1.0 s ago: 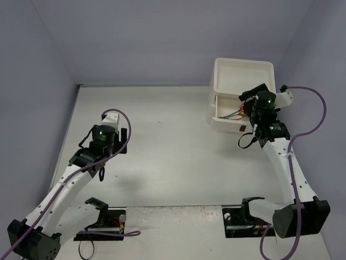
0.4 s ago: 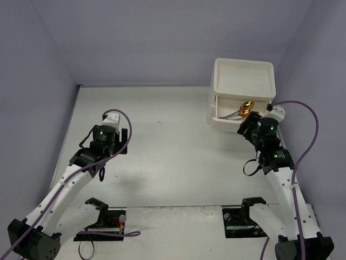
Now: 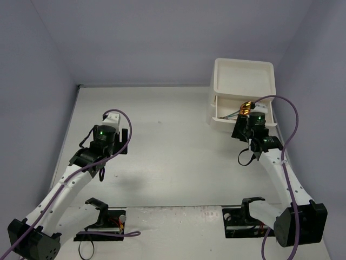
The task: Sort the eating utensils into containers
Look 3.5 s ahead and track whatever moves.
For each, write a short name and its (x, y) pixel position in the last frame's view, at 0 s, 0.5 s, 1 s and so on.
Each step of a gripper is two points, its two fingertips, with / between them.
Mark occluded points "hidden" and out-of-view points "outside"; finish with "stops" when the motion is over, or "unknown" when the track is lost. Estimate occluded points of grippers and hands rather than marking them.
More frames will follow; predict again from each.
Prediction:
white plastic drawer with brown handle: (244, 114) (244, 109) (242, 103) (242, 96) (241, 91) stops
robot's right gripper: (236, 131)/(248, 134) (241, 126)/(243, 126) (238, 121)/(240, 121) (239, 112)/(240, 112) (234, 104)/(240, 104) (231, 101)/(243, 101) (239, 95)/(258, 95) (246, 125)/(271, 127)

